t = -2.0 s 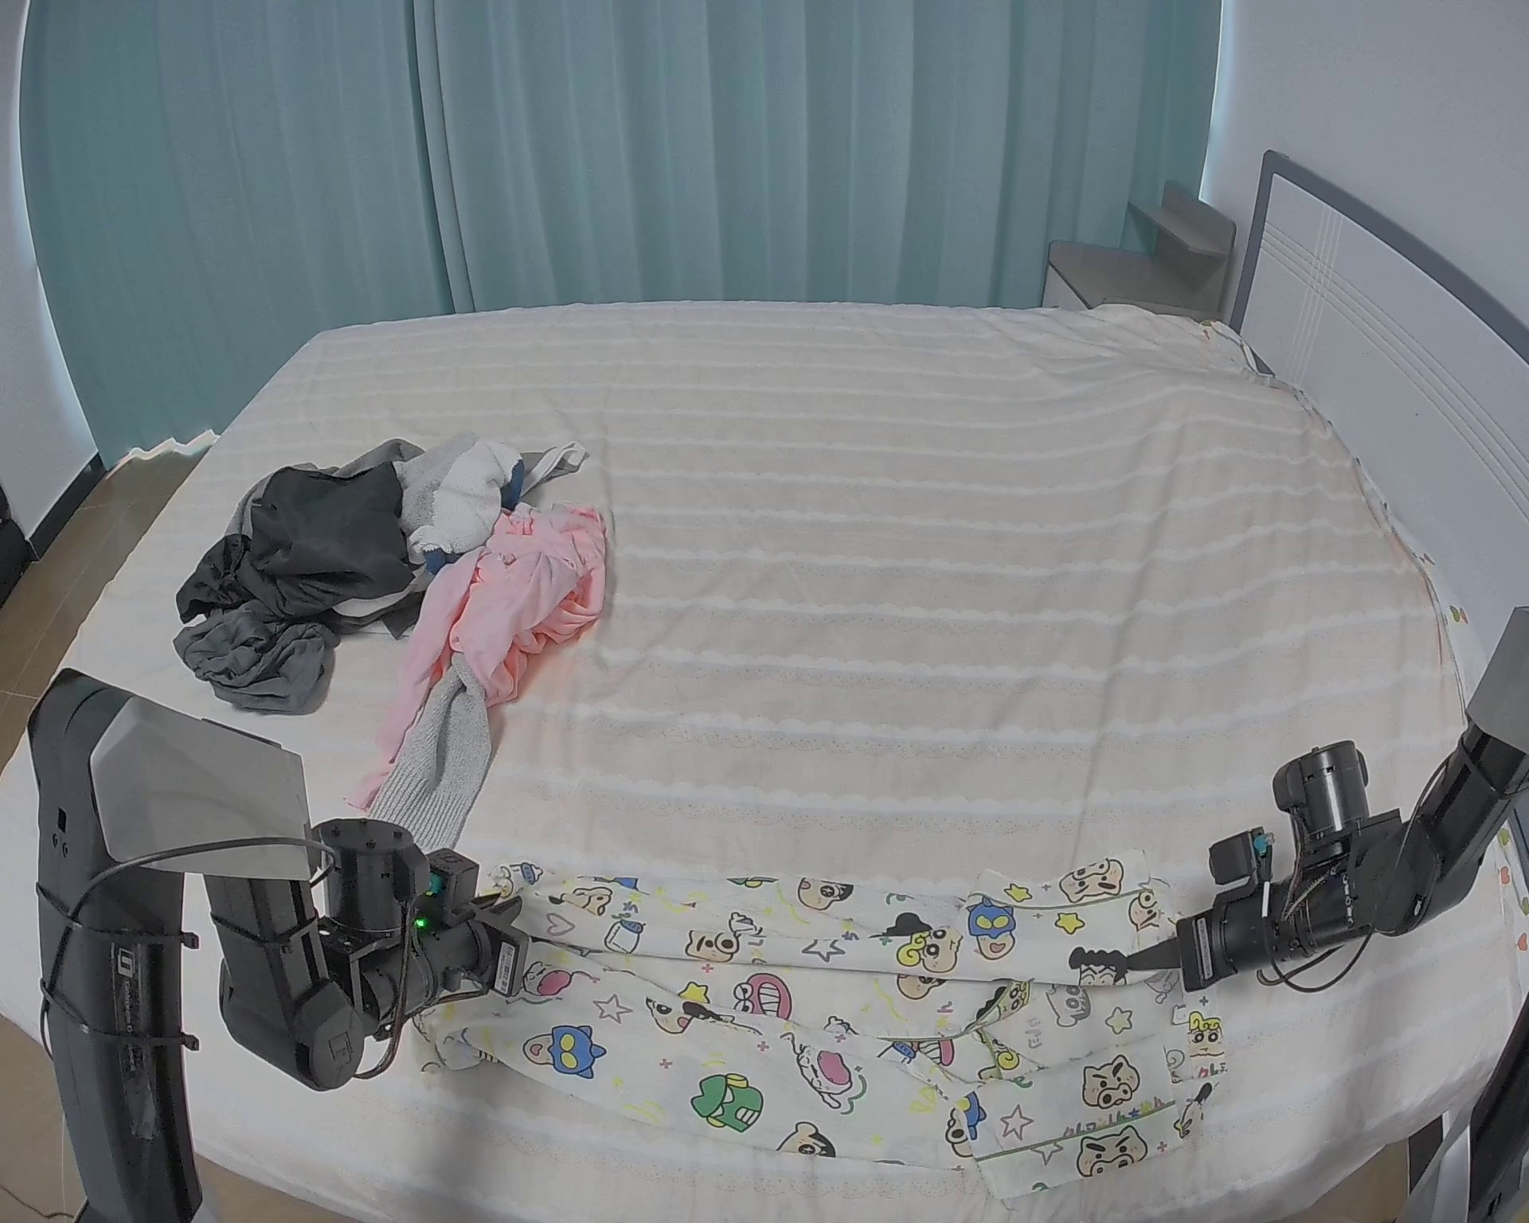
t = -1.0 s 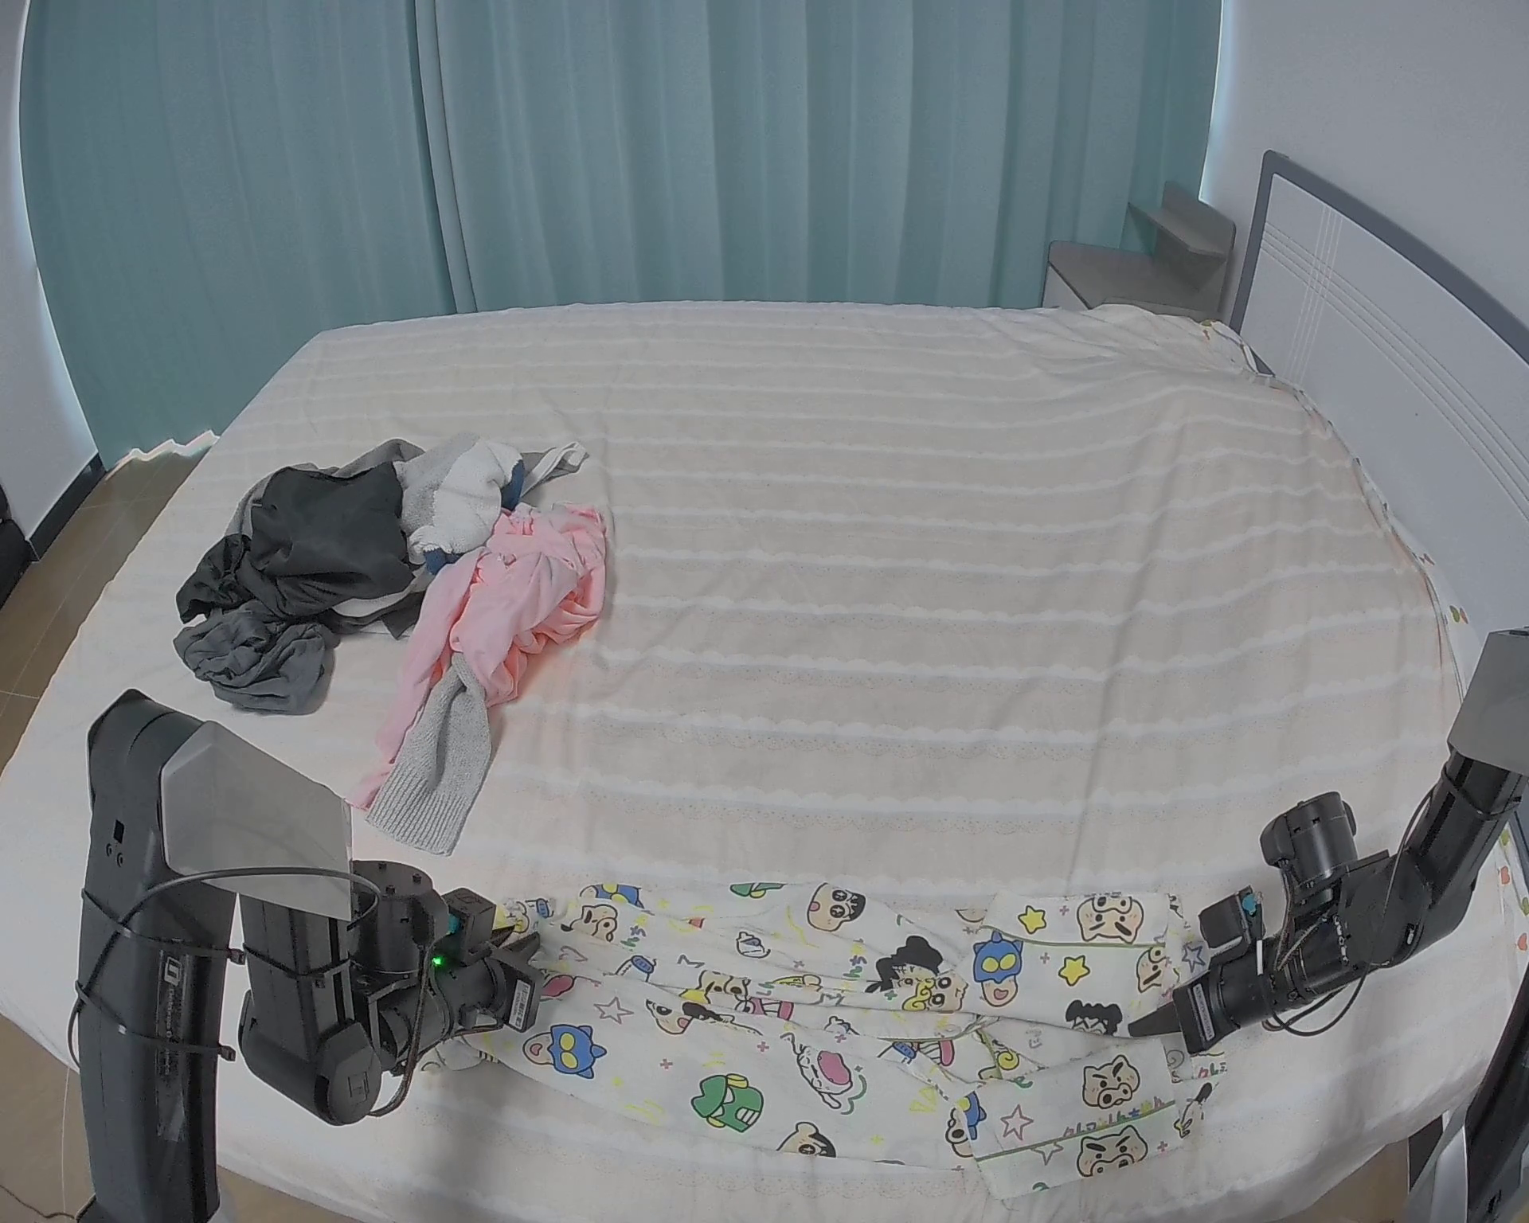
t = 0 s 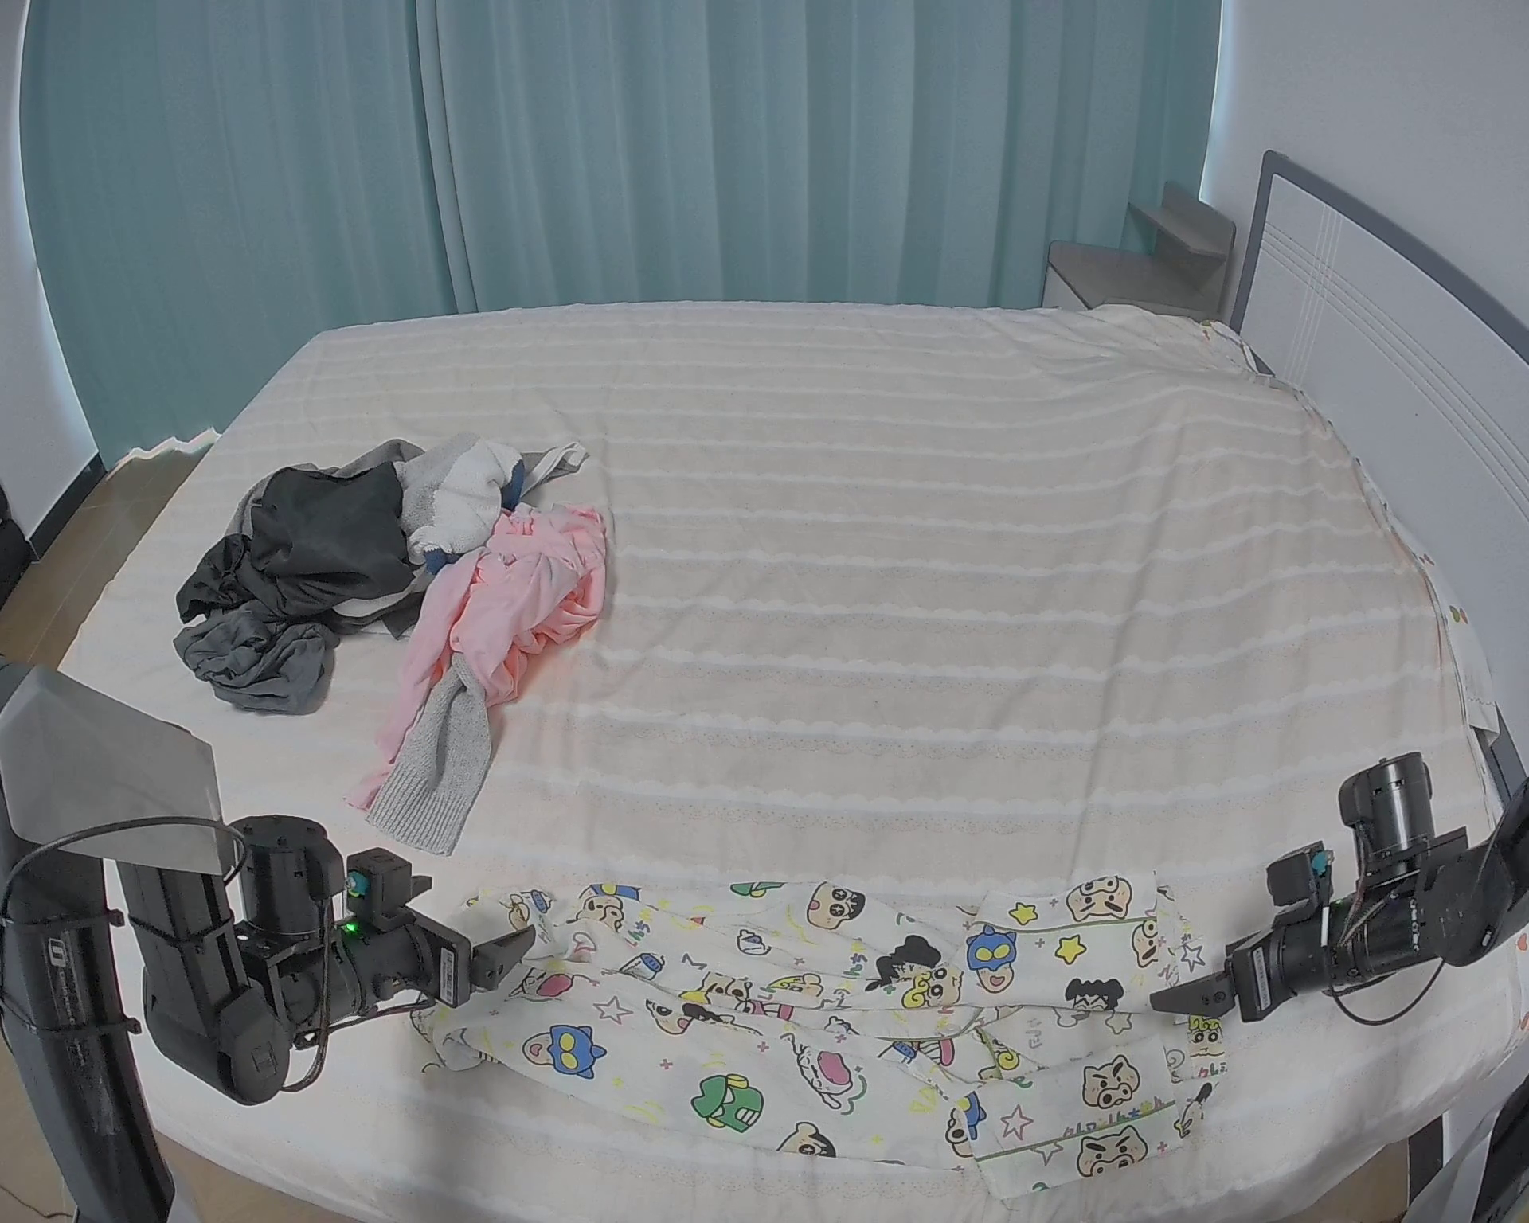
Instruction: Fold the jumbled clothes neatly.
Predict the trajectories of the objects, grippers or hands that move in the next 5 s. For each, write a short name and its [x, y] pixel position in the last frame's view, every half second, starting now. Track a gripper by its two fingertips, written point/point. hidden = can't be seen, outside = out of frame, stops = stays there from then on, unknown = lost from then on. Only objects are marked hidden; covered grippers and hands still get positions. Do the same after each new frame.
robot's left gripper: [427, 881]/[524, 927] [435, 932]/[522, 970] [459, 947]/[545, 989] [488, 969]/[545, 1000] [503, 1009]/[507, 1011] [483, 1044]/[488, 1047] [481, 1063]/[485, 1065] [442, 1029]/[508, 1064] [386, 981]/[471, 1017] [380, 884]/[460, 886] [435, 892]/[513, 898]
robot's right gripper: [1152, 987]/[1227, 940] [1273, 892]/[1355, 853] [1345, 874]/[1425, 846] [1341, 882]/[1422, 854] [1338, 885]/[1418, 858] [1334, 892]/[1414, 865] [1330, 900]/[1410, 872] stops

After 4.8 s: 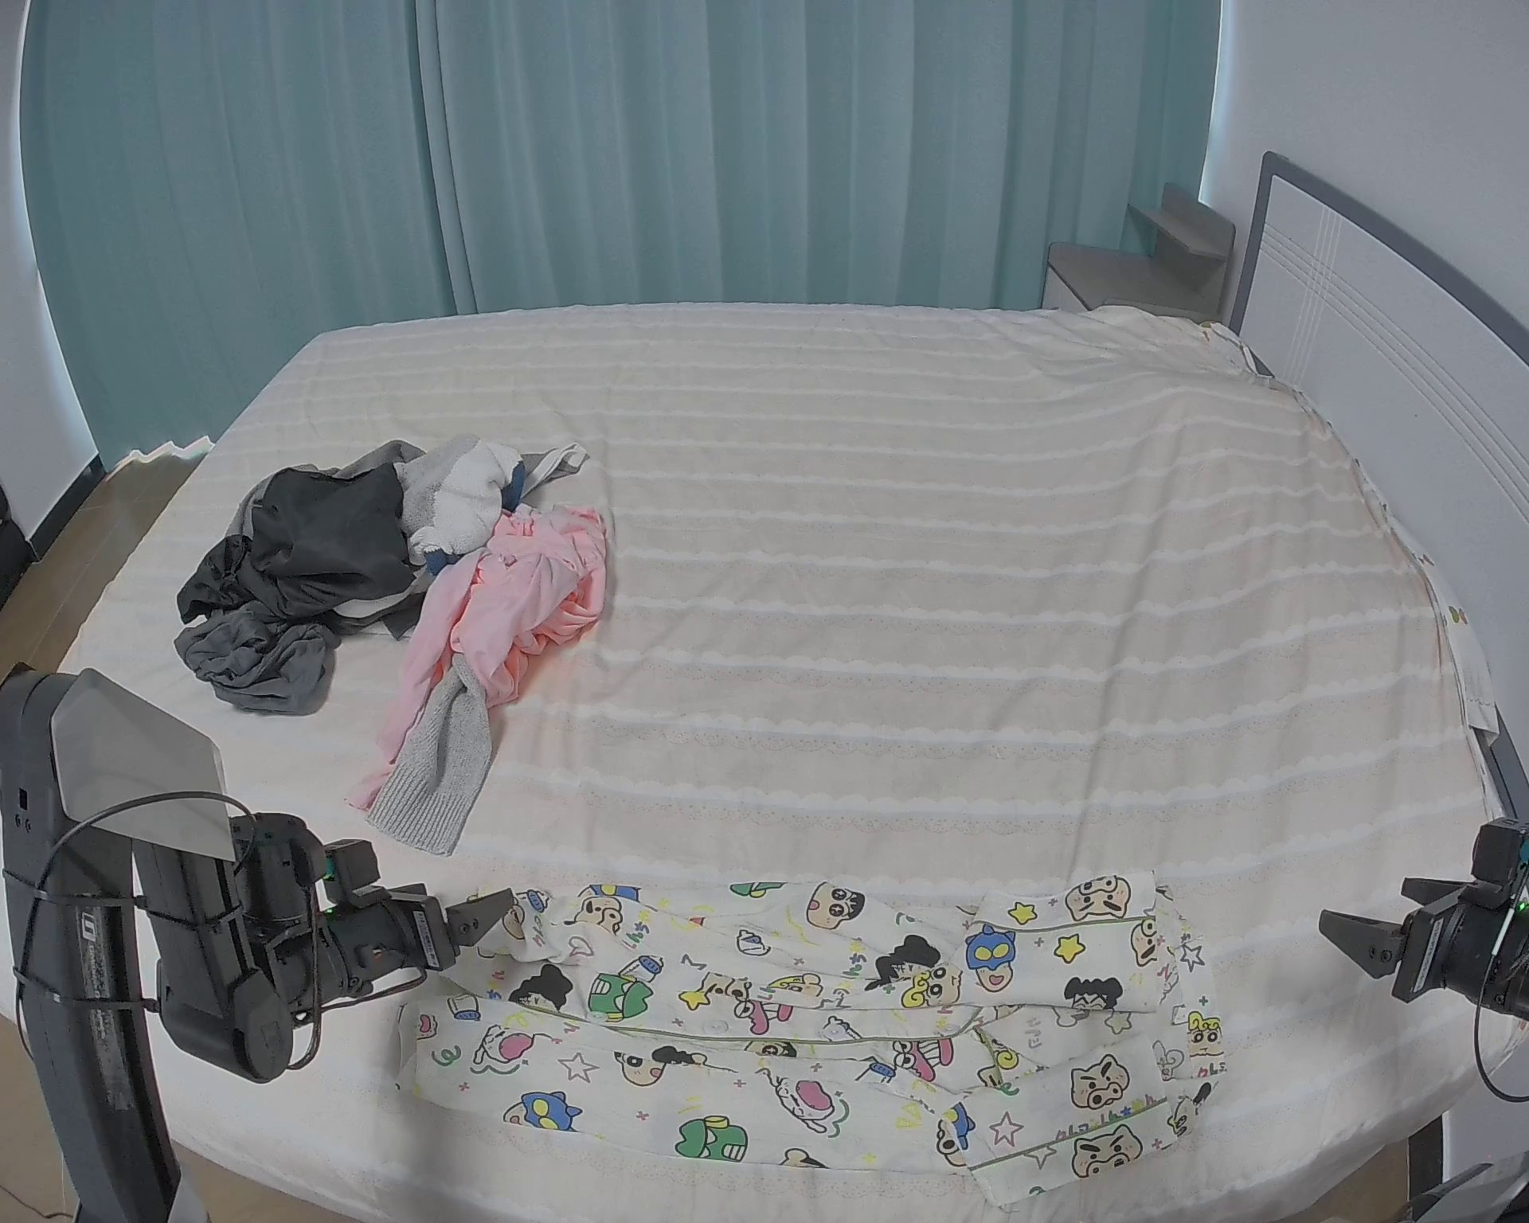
robot's left gripper: [419, 886]/[501, 891] [473, 904]/[479, 905] [469, 937]/[473, 938] [445, 954]/[449, 955] [427, 960]/[431, 961] [410, 917]/[414, 916] [428, 920]/[430, 918] [441, 934]/[443, 932] stops
robot's right gripper: [1328, 902]/[1407, 874] [1327, 905]/[1407, 876] [1325, 908]/[1406, 879] [1324, 910]/[1405, 880] [1324, 910]/[1404, 880] [1309, 878]/[1385, 852] [1196, 838]/[1277, 818] [1095, 844]/[1175, 841] [1064, 874]/[1141, 866] [1103, 880]/[1107, 880] [1120, 944]/[1124, 941]

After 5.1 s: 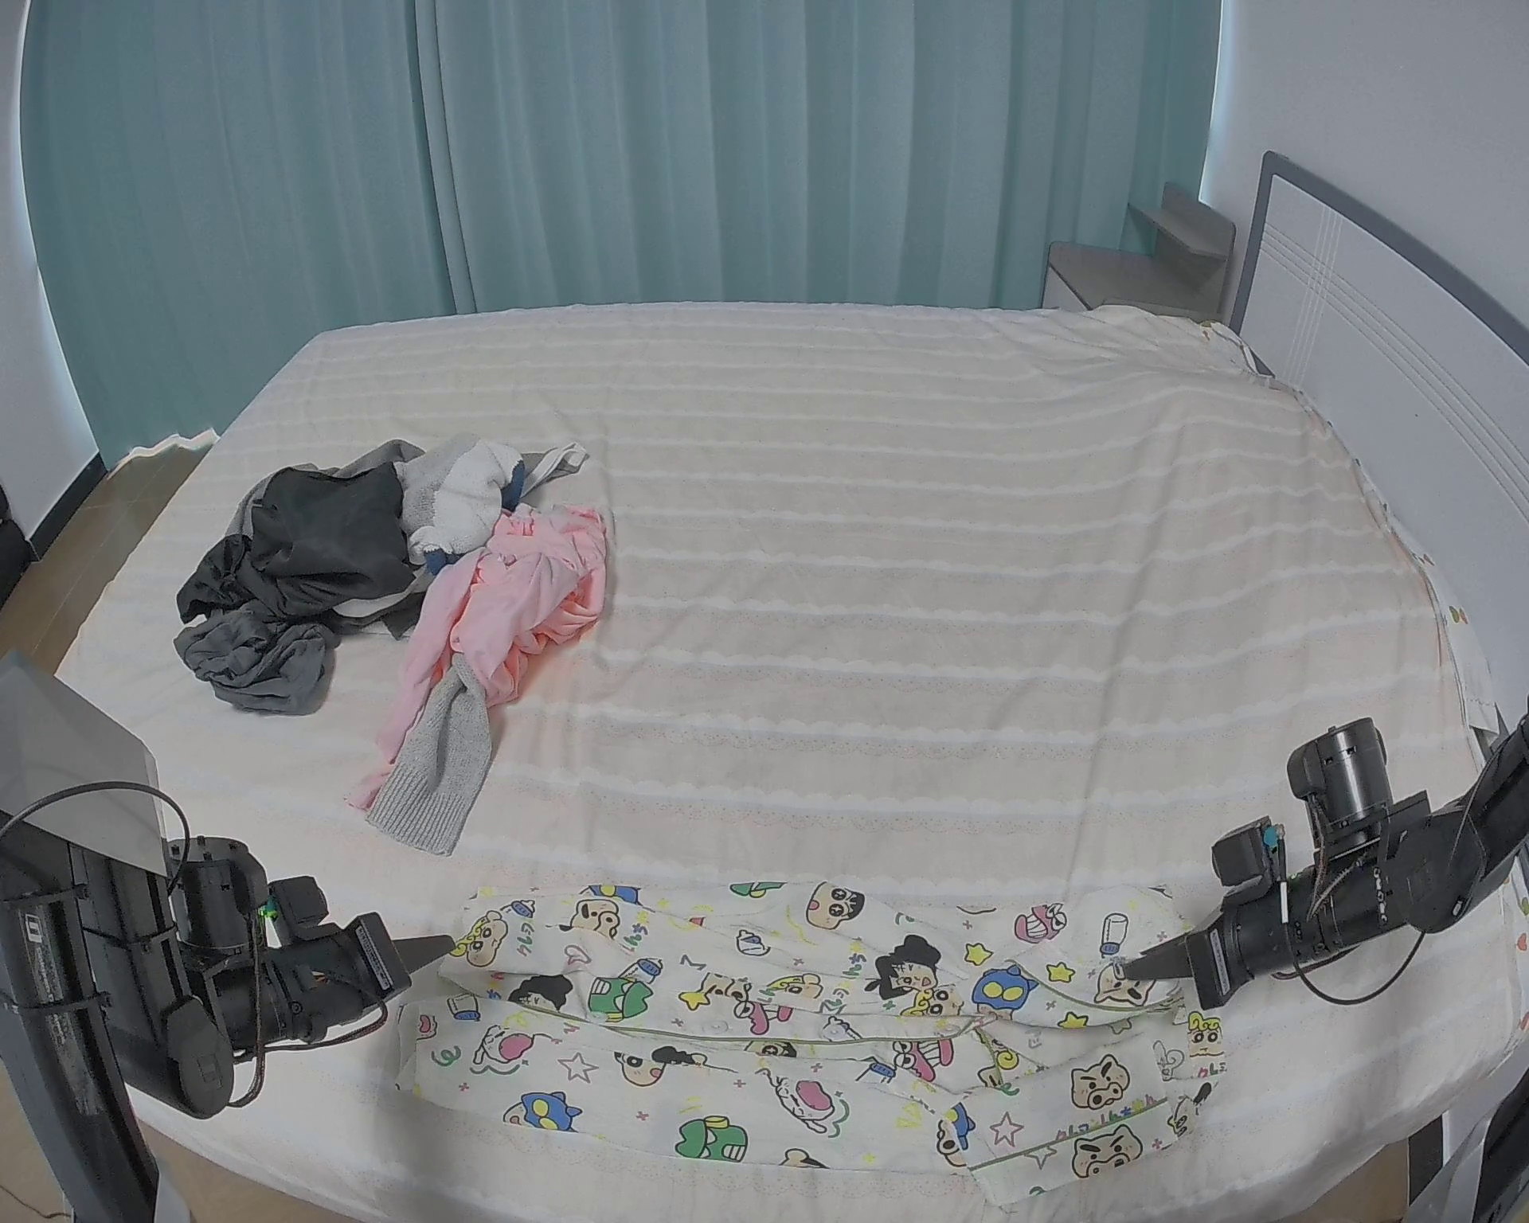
robot's left gripper: [441, 942]/[444, 941] [442, 944]/[445, 942] [442, 944]/[444, 943] [444, 946]/[446, 945] [462, 945]/[465, 945] [485, 983]/[489, 983] [416, 896]/[489, 896] [401, 930]/[488, 960] [431, 948]/[512, 984] [452, 955]/[532, 993] [472, 966]/[522, 990]
robot's right gripper: [1124, 956]/[1127, 953] [1118, 884]/[1122, 882] [1119, 911]/[1123, 908] [1106, 887]/[1180, 847] [1231, 771]/[1312, 759] [1367, 744]/[1441, 747] [1383, 745]/[1455, 750] [1381, 752]/[1453, 757] [1378, 758]/[1450, 761] stops

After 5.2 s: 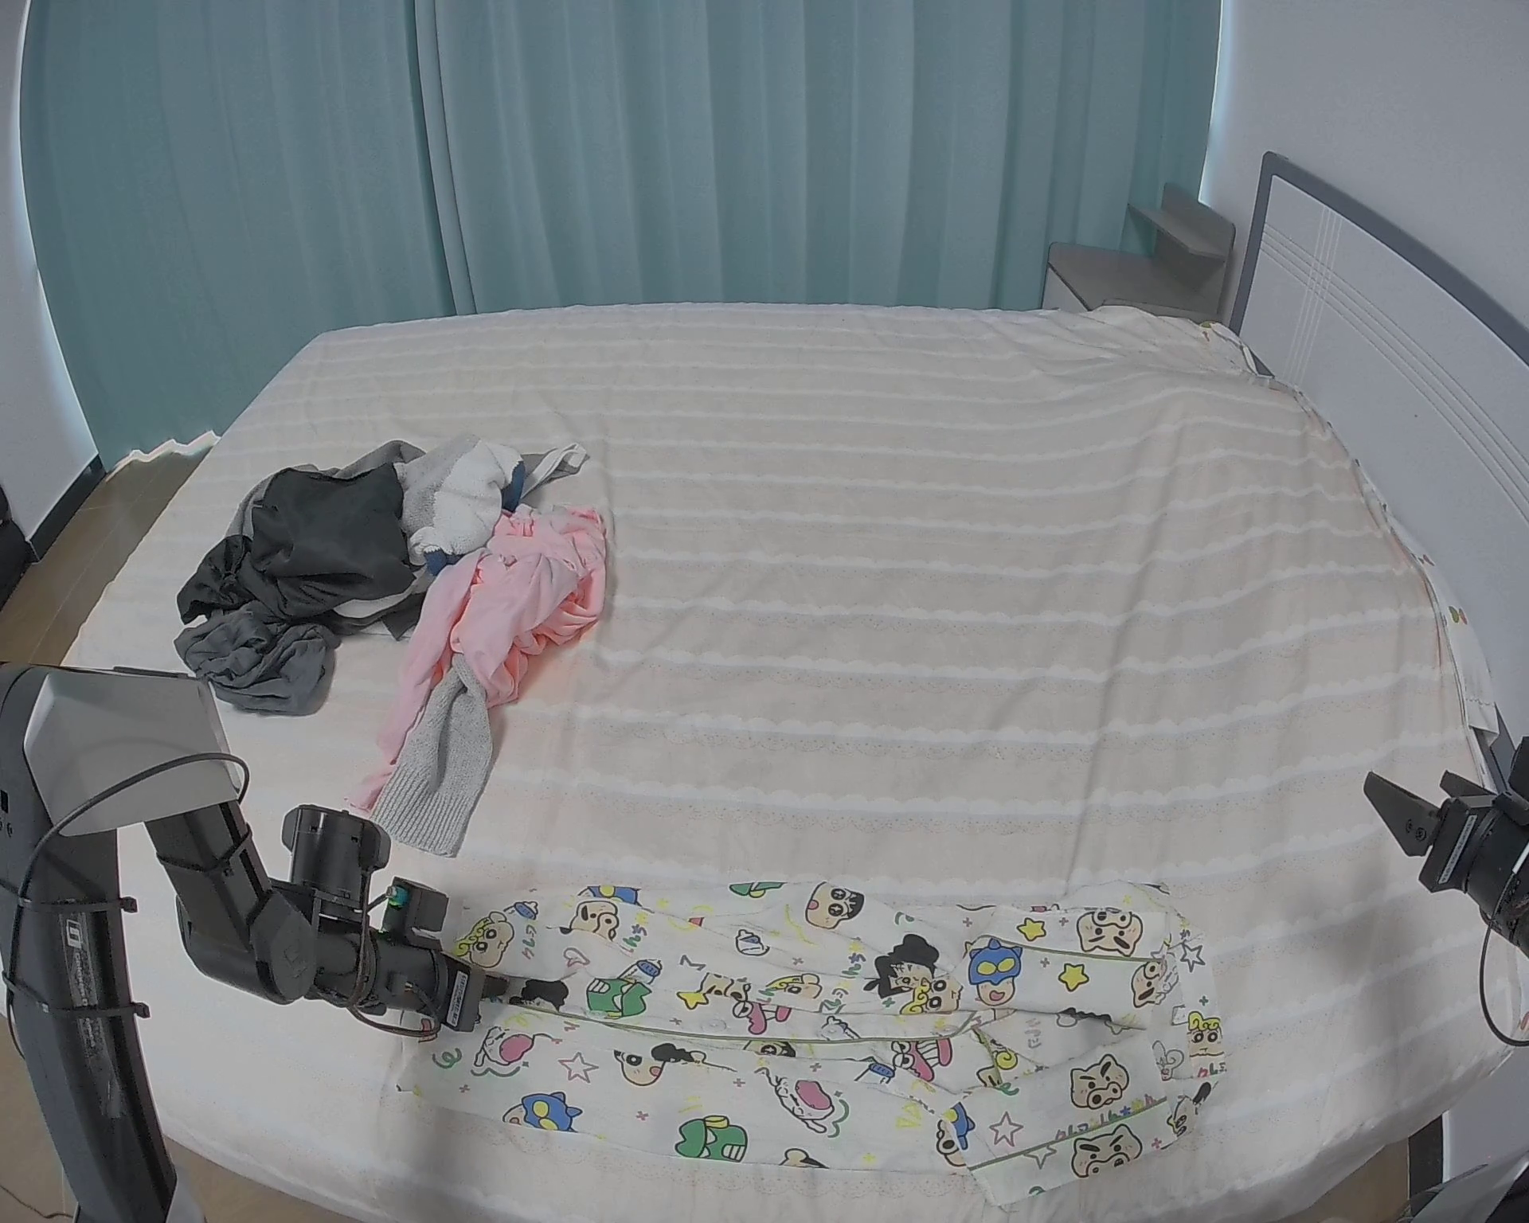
white cartoon-print garment: [819, 1030] [816, 1030] [793, 1031] [745, 1027] [684, 1020] [653, 1015] [646, 1011] [638, 1007] [675, 1003] [733, 999] [756, 1004]
robot's left gripper: [495, 981]/[501, 983] [480, 976]/[485, 978] [435, 963]/[440, 965] [380, 950]/[384, 951] [302, 926]/[305, 927] [235, 887]/[239, 886] [242, 881]/[245, 880] [335, 883]/[339, 883] [533, 875]/[539, 874] [813, 867]/[821, 866] [913, 915]/[922, 913]

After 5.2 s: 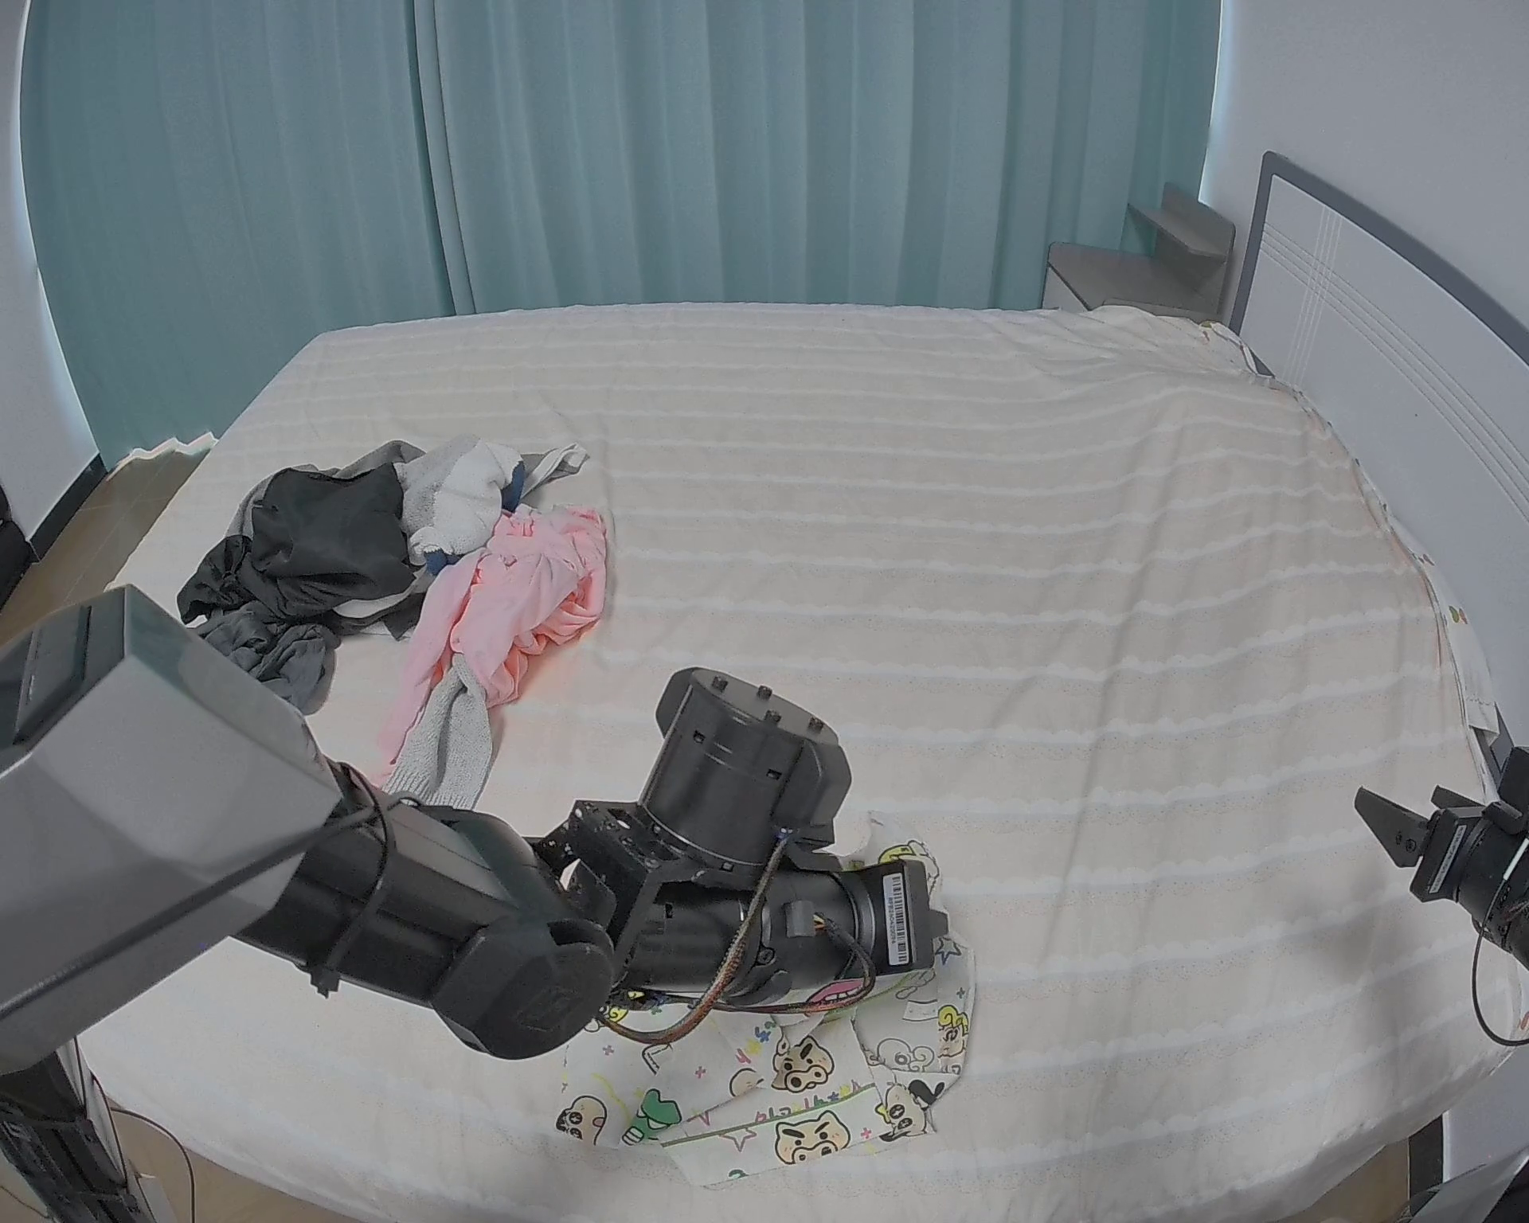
robot's left gripper: [921, 919]/[938, 915] [901, 918]/[1033, 894] [864, 959]/[995, 966] [756, 914]/[877, 910] [554, 831]/[632, 768] [464, 817]/[519, 742] [456, 818]/[508, 741] [457, 820]/[510, 744] [459, 825]/[514, 750] stops
robot's right gripper: [1365, 781]/[1438, 782] [1362, 786]/[1436, 787] [1361, 787]/[1436, 787] [1342, 806]/[1417, 800] [1128, 861]/[1226, 818] [839, 935]/[962, 877] [722, 1010]/[847, 937] [686, 1003]/[804, 925] [734, 1005]/[833, 914] [727, 985]/[819, 903] [780, 941]/[784, 937]

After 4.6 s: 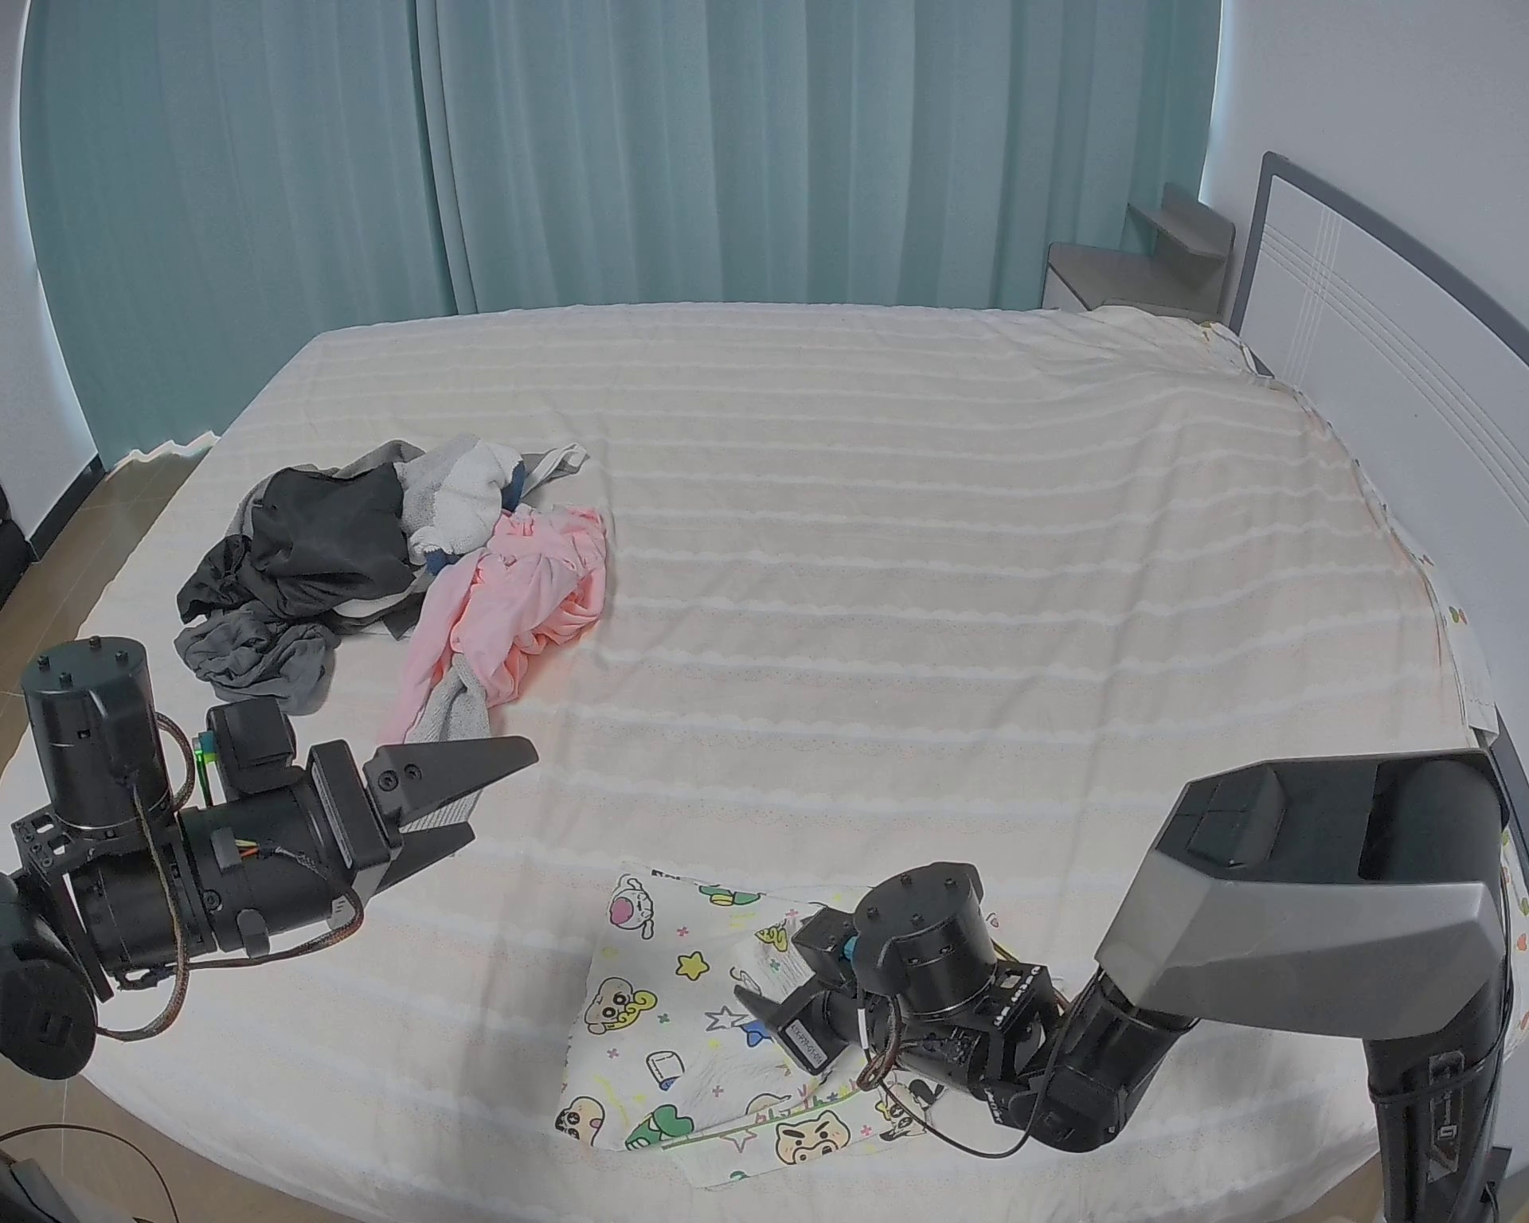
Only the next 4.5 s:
white cartoon-print garment: [786, 1020] [786, 1020] [791, 1021] [798, 1023] [803, 1026] [806, 1031] [810, 1034] [810, 1040] [810, 1049] [810, 1053]
robot's left gripper: [461, 827]/[515, 752] [461, 831]/[517, 755] [462, 832]/[518, 756] [465, 830]/[520, 756] [471, 841]/[528, 770] [496, 877]/[560, 810] [554, 973]/[636, 922] [560, 1022]/[655, 985] [550, 1055]/[656, 1034] [517, 1080]/[631, 1075]
robot's right gripper: [737, 972]/[803, 913] [795, 939]/[799, 935] [913, 971]/[918, 967] [962, 1045]/[967, 1041] [992, 1088]/[997, 1085] [1007, 1116]/[1012, 1113] [1009, 1138]/[1014, 1135] [998, 1169]/[1003, 1165] [991, 1189]/[1026, 1165] [949, 1186]/[1076, 1103]

